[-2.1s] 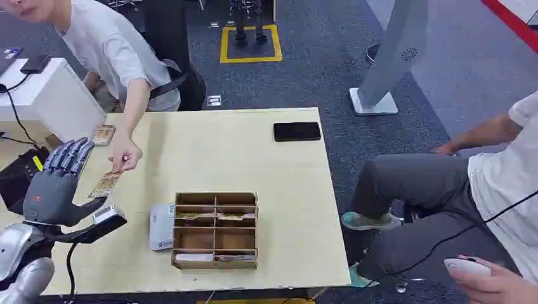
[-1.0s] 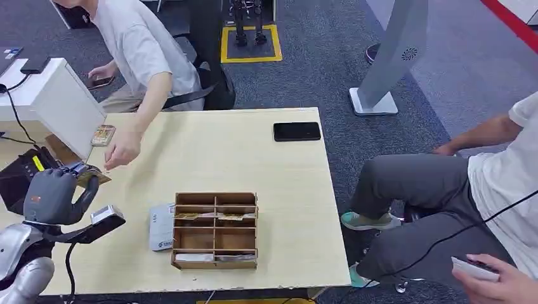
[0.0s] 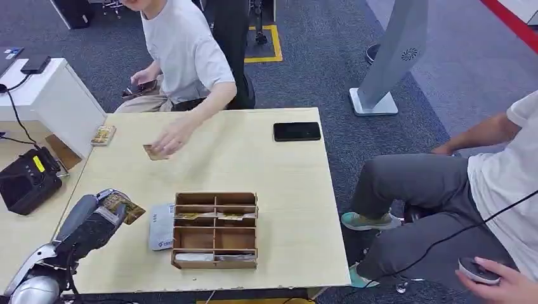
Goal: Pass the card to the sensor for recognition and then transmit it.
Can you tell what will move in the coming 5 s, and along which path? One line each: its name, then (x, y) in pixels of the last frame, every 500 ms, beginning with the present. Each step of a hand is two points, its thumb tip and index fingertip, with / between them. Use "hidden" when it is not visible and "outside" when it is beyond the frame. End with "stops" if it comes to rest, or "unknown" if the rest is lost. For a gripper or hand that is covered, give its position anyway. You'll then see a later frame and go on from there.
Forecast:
gold printed card: (127, 209) (130, 224) (131, 219) (129, 212) (131, 217) (133, 221) (137, 220) (146, 214) (152, 212) stops
wooden compartment organizer: (215, 230) (219, 223) (218, 189) (205, 151) (203, 147) (201, 142) stops
gold printed card: (156, 151) (215, 190) hidden hidden hidden (182, 158) stops
white handheld controller: (479, 271) (457, 269) (445, 274) (440, 273) (435, 269) (429, 265) (426, 254) (422, 252) (418, 257) (415, 253) (413, 250)
robot hand: (122, 207)/(124, 199) (127, 222)/(129, 213) (129, 217)/(130, 209) (128, 213)/(127, 204) (131, 218)/(129, 208) (133, 222)/(131, 212) (136, 221)/(133, 210) (141, 215)/(138, 202) (147, 214)/(143, 200) (149, 216)/(145, 203) (151, 218)/(146, 205)
left person's card-handling hand: (160, 147)/(153, 149) (213, 183)/(219, 193) (213, 151)/(218, 158) (202, 123)/(205, 131) (190, 136)/(194, 144) (179, 149)/(183, 157) (174, 153)/(178, 164) (174, 154)/(178, 165) (175, 149)/(178, 160) (179, 130)/(183, 139) (183, 111)/(187, 118)
right person's controller-holding hand: (476, 259)/(456, 272) (453, 257)/(437, 272) (440, 262)/(427, 278) (435, 262)/(422, 278) (430, 258)/(417, 273) (425, 254)/(412, 269) (422, 244)/(409, 257) (418, 242)/(405, 256) (414, 247)/(401, 261) (411, 244)/(399, 258) (409, 241)/(397, 254)

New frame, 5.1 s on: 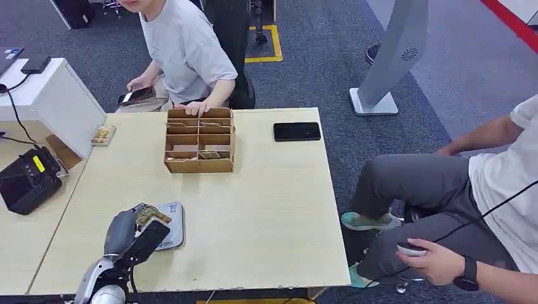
gold printed card: (153, 216) (157, 219) (159, 221) (158, 221) (156, 222) (152, 223) (152, 224) (151, 226) (151, 223) (152, 212) (139, 188)
wooden compartment organizer: (200, 140) (199, 141) (198, 142) (198, 142) (203, 141) (214, 139) (220, 155) (225, 172) (230, 188) (234, 204) (237, 214)
gold printed card: (182, 159) (181, 159) (180, 160) (180, 160) (185, 159) (198, 156) (202, 176) (205, 196) (209, 215) (212, 234) (214, 245)
white handheld controller: (413, 249) (412, 253) (412, 258) (412, 266) (411, 271) (410, 274) (410, 275) (410, 276) (421, 261) (451, 222) (460, 199)
robot hand: (151, 218)/(146, 206) (157, 220)/(153, 208) (160, 222)/(157, 209) (161, 223)/(157, 210) (159, 223)/(156, 211) (156, 222)/(153, 211) (156, 223)/(153, 212) (155, 224)/(154, 214) (154, 221)/(151, 211) (151, 210)/(143, 201) (138, 187)/(127, 177)
left person's card-handling hand: (183, 107)/(188, 114) (183, 107)/(188, 115) (184, 107)/(187, 115) (184, 107)/(187, 116) (188, 107)/(192, 115) (198, 104)/(205, 114) (203, 121)/(209, 128) (207, 138)/(214, 141) (205, 152)/(208, 154) (193, 159)/(189, 167) (172, 151)/(164, 161)
right person's controller-holding hand: (409, 240)/(397, 254) (408, 243)/(397, 257) (407, 249)/(396, 263) (407, 257)/(396, 271) (406, 261)/(397, 276) (404, 264)/(396, 279) (404, 265)/(396, 280) (404, 267)/(396, 282) (418, 251)/(405, 265) (451, 208)/(428, 221) (462, 183)/(433, 195)

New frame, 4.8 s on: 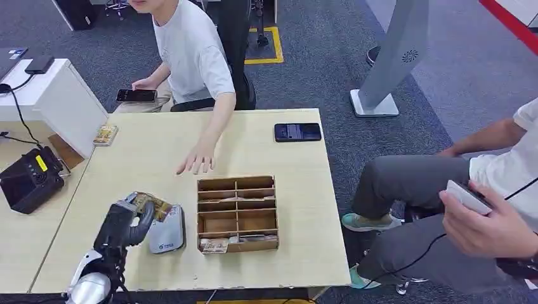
gold printed card: (152, 206) (120, 161) (88, 117) (85, 97) (124, 116) (143, 130) (161, 144) (168, 149) stops
wooden compartment organizer: (237, 214) (237, 214) (237, 214) (237, 214) (237, 214) (234, 216) (230, 217) stops
gold printed card: (214, 245) (214, 245) (214, 245) (214, 245) (214, 245) (209, 246) (204, 246) (201, 248) stops
white handheld controller: (469, 198) (445, 199) (422, 200) (419, 204) (449, 212) hidden hidden hidden hidden (519, 212) (509, 214)
black smartphone: (137, 96) (137, 95) (136, 95) (136, 94) (134, 93) (134, 94) (134, 94) (134, 94) (134, 94) (132, 94) (121, 93)
robot hand: (150, 204)/(139, 195) (120, 161)/(109, 151) (89, 118)/(79, 106) (72, 103)/(59, 74) (72, 129)/(55, 59) (101, 146)/(83, 79) (130, 163)/(111, 99) (166, 196)/(157, 136) (183, 251)/(185, 193) (180, 276)/(184, 219) (176, 282)/(180, 223)
left person's card-handling hand: (187, 163)/(177, 174) (149, 133)/(143, 143) (112, 102)/(109, 112) (103, 93)/(102, 101) (139, 115)/(136, 120) (165, 141)/(167, 146) (192, 166)/(198, 172) (200, 177)/(209, 184) (172, 172)/(179, 185) (162, 173)/(168, 188) (172, 178)/(182, 189)
left person's phone-holding hand: (138, 88)/(132, 86) (137, 87)/(131, 86) (137, 86)/(131, 85) (136, 85)/(130, 85) (136, 86)/(130, 84) (136, 86)/(130, 84) (135, 86)/(130, 85) (135, 86)/(129, 85) (136, 86)/(130, 84) (133, 86)/(127, 85) (115, 87)/(109, 86)
right person's controller-holding hand: (471, 182)/(441, 194) (448, 185)/(420, 196) (426, 188)/(398, 199) (422, 192)/(396, 203) (446, 199)/(424, 209) (484, 202)/(468, 214) (521, 205)/(513, 219) (535, 208)/(530, 222) (525, 200)/(522, 218) (509, 199)/(507, 219) (492, 206)/(493, 225)

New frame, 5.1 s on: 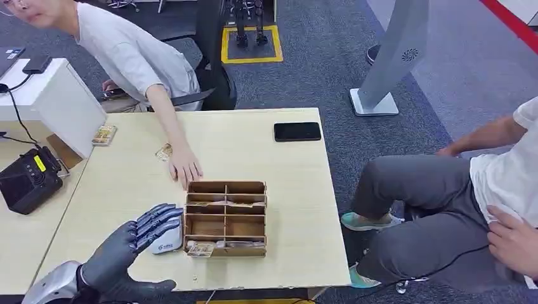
white handheld controller: (506, 215) (497, 215) (485, 215) (478, 215) (472, 211) (465, 209) (459, 211) (457, 209) (452, 213) (449, 215) (448, 217)
black smartphone: (118, 93) (99, 94) (99, 98) (98, 98) hidden hidden hidden (64, 56) (72, 57) stops
robot hand: (176, 284)/(179, 223) (177, 270)/(187, 223) (177, 270)/(190, 225) (184, 273)/(198, 227) (188, 276)/(205, 232) (195, 274)/(213, 231) (197, 268)/(215, 226) (200, 266)/(217, 222) (205, 267)/(220, 221) stops
left person's card-handling hand: (174, 178)/(185, 189) (181, 192)/(192, 186) (184, 200)/(194, 188) (185, 199)/(195, 188) (186, 180)/(195, 182) (186, 157)/(194, 166) (169, 137)/(173, 144) (93, 67)/(84, 64) (77, 61)/(65, 57) (72, 58)/(61, 54) (70, 57)/(61, 53)
left person's phone-holding hand: (110, 87)/(103, 86) (92, 87)/(86, 85) (95, 88)/(88, 87) (94, 88)/(88, 87) outside outside outside (55, 50)/(44, 46) (63, 50)/(52, 46) stops
right person's controller-holding hand: (488, 207)/(490, 226) (482, 208)/(483, 226) (467, 208)/(471, 226) (462, 209)/(466, 226) (457, 204)/(460, 221) (450, 203)/(454, 219) (444, 206)/(449, 222) (442, 203)/(446, 219) (437, 207)/(441, 223) (434, 210)/(439, 225) (433, 212)/(438, 227)

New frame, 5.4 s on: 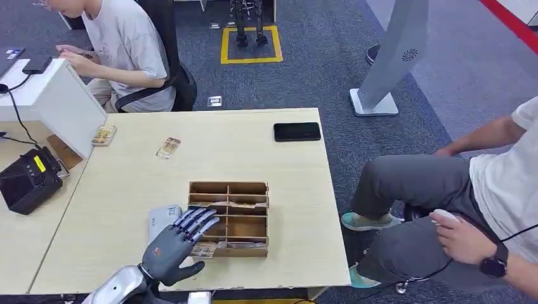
gold printed card: (203, 249) (203, 249) (203, 248) (203, 246) (187, 219) (160, 177) (135, 138) (111, 102) (87, 66) (94, 73) (101, 80)
white handheld controller: (446, 218) (448, 218) (449, 218) (451, 218) hidden hidden hidden hidden (389, 175) (402, 197) (414, 218)
black smartphone: (76, 56) (70, 57) (68, 58) (70, 60) (73, 63) (78, 66) (81, 67) hidden hidden hidden hidden
robot hand: (204, 264)/(219, 219) (203, 264)/(218, 219) (202, 261)/(215, 224) (202, 253)/(210, 236) (182, 223)/(190, 215) (150, 179)/(159, 173) (124, 138)/(132, 132) (106, 102)/(109, 93) (87, 66)/(87, 55) (95, 73)/(95, 60) (103, 81)/(103, 66)
left person's card-handling hand: (69, 55)/(61, 52) (77, 52)/(67, 59) (81, 53)/(69, 63) (80, 56)/(70, 65) (81, 59)/(72, 68) (84, 62)/(75, 71) (88, 63)/(80, 75) (94, 62)/(87, 80) (99, 61)/(93, 86) (105, 69)/(100, 87) (111, 77)/(108, 89)
left person's phone-holding hand: (67, 49)/(56, 47) (62, 51)/(49, 51) (61, 53)/(48, 54) (64, 55)/(51, 56) (68, 58)/(56, 58) (73, 61)/(64, 60) (76, 63)/(68, 61) outside outside outside outside
right person's controller-holding hand: (431, 214)/(437, 229) (434, 215)/(438, 230) (435, 216)/(439, 230) (437, 216)/(440, 229) outside outside outside outside (372, 177)/(378, 193) (384, 197)/(391, 216) (396, 218)/(403, 238)

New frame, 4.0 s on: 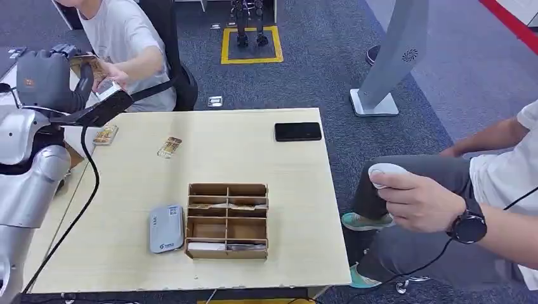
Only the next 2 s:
gold printed card: (87, 66) (94, 73) (101, 80) (126, 108) (151, 137)
white handheld controller: (389, 175) (402, 197) (414, 218) hidden hidden
robot hand: (87, 66)/(87, 55) (95, 73)/(95, 60) (103, 81)/(103, 66) (73, 99)/(60, 82) (43, 117)/(17, 98)
left person's card-handling hand: (99, 61)/(93, 86) (105, 69)/(100, 87) (111, 77)/(108, 89) (133, 103)/(134, 113) (155, 128)/(160, 137)
right person's controller-holding hand: (372, 177)/(378, 193) (384, 197)/(391, 216) (396, 218)/(403, 238) outside outside

